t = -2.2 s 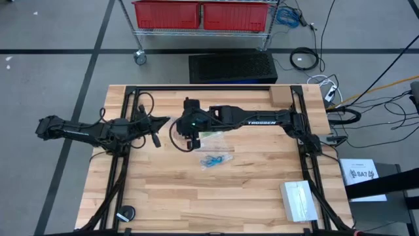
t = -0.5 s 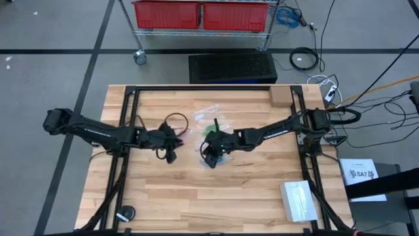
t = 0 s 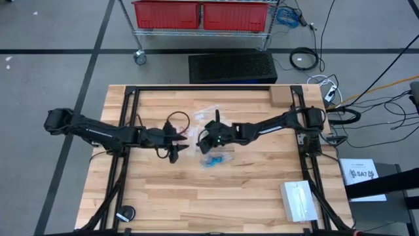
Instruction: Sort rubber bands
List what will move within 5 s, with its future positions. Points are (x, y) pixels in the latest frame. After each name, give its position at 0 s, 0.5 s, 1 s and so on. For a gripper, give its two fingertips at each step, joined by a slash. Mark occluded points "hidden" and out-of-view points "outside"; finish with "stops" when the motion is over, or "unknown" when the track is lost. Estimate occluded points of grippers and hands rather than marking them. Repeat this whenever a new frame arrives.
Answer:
clear bag of red rubber bands: (183, 138) (180, 140) (179, 141) (178, 145) (187, 146) (188, 147) stops
robot's left gripper: (187, 139)/(189, 146) (182, 132)/(184, 139) (181, 128)/(183, 134) (180, 127)/(182, 134) (182, 134)/(182, 141) (186, 137)/(185, 144) (188, 140)/(188, 142) stops
robot's right gripper: (196, 144)/(201, 141) (191, 142)/(196, 140) (188, 140)/(190, 139) (192, 138)/(192, 138) (200, 144)/(200, 144) (202, 144)/(202, 144) (204, 145)/(204, 145) (204, 145)/(204, 145) (193, 143)/(195, 136) (191, 141)/(191, 136) (190, 141)/(190, 138)

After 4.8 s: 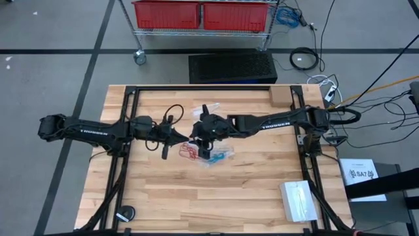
clear bag of red rubber bands: (191, 149) (191, 149) (191, 148) (193, 148) (191, 152) (187, 156) (185, 151) (186, 153) (184, 149) (181, 147) (179, 147)
robot's left gripper: (189, 139)/(189, 139) (189, 139)/(189, 139) (189, 138)/(189, 138) (189, 138)/(189, 138) (188, 138)/(188, 138) (181, 137)/(181, 137) (178, 132)/(178, 133) (182, 135)/(184, 139) (181, 141)/(181, 142) (172, 139)/(172, 139) (184, 150)/(184, 150)
robot's right gripper: (189, 141)/(190, 137) (191, 140)/(191, 139) (203, 143)/(203, 143) (215, 145)/(216, 145) (217, 146)/(218, 141) (225, 147)/(226, 139) (229, 149)/(229, 148) (226, 150)/(226, 150) (226, 147)/(226, 147) (229, 152)/(229, 152) (226, 162)/(226, 162)

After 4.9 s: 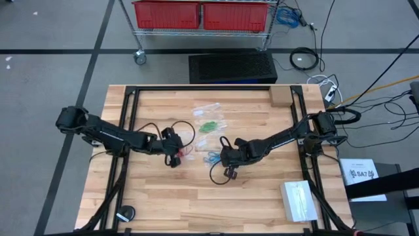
clear bag of green rubber bands: (209, 119) (209, 119) (209, 119) (209, 119) (209, 119) (211, 119) (223, 121) (235, 126) (246, 131) (250, 141) (248, 149)
robot's left gripper: (184, 147)/(184, 147) (181, 155)/(181, 155) (186, 152)/(186, 152) (195, 145)/(195, 145) (207, 146)/(207, 146) (203, 147)/(203, 147) (199, 146)/(199, 146) (199, 146)/(199, 146) (202, 139)/(202, 139) (196, 136)/(196, 136) (194, 136)/(194, 136)
robot's right gripper: (228, 160)/(228, 160) (228, 153)/(228, 153) (229, 158)/(229, 158) (221, 154)/(221, 154) (218, 121)/(218, 121) (219, 120)/(219, 120) (236, 123)/(236, 123) (257, 140)/(257, 140) (247, 131)/(247, 131) (247, 141)/(247, 141) (247, 149)/(247, 149)

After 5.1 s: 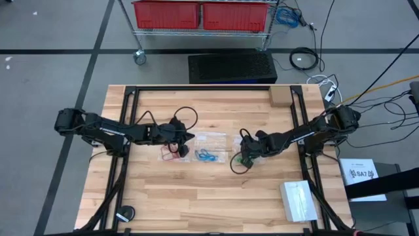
robot's left gripper: (194, 136)/(194, 136) (194, 134)/(194, 134) (182, 132)/(182, 132) (170, 131)/(170, 131) (163, 126)/(163, 126) (164, 127)/(164, 127) stops
robot's right gripper: (247, 150)/(247, 150) (244, 147)/(244, 147) (254, 144)/(254, 144) (249, 140)/(249, 140) (263, 127)/(263, 127) (264, 123)/(264, 123) (263, 119)/(263, 119) (262, 120)/(262, 120) (262, 119)/(262, 119) (266, 116)/(266, 116) (266, 116)/(266, 116)

